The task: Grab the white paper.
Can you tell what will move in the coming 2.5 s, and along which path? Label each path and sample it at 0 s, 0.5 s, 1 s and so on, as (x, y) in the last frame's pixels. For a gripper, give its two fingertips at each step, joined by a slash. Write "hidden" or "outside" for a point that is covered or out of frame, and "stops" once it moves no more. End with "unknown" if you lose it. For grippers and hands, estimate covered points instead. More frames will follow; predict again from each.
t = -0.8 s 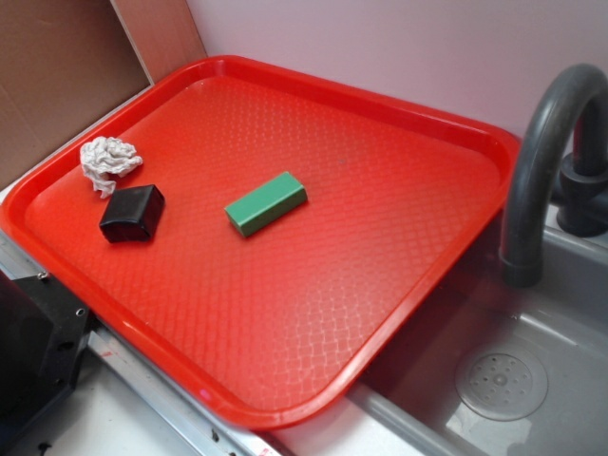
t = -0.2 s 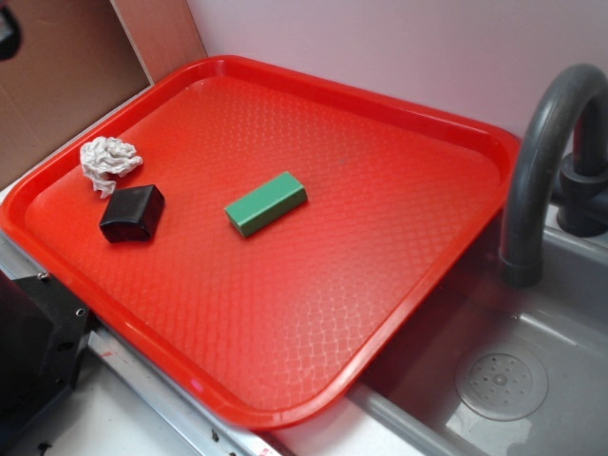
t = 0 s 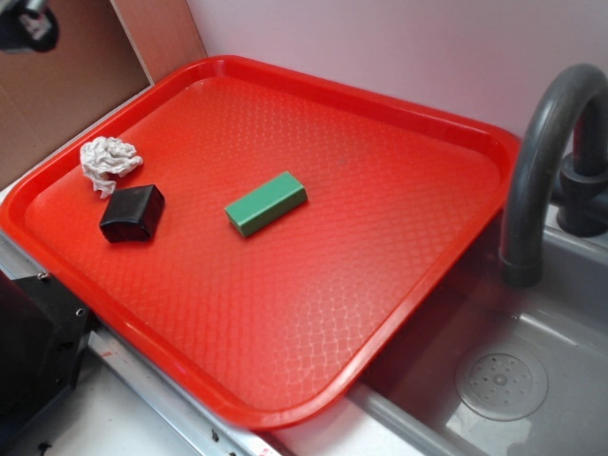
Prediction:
robot's right gripper: outside/(32, 43) outside/(59, 61) (32, 103)/(95, 93) (67, 146)/(125, 140) (94, 172)/(146, 164) (97, 174)/(127, 169)

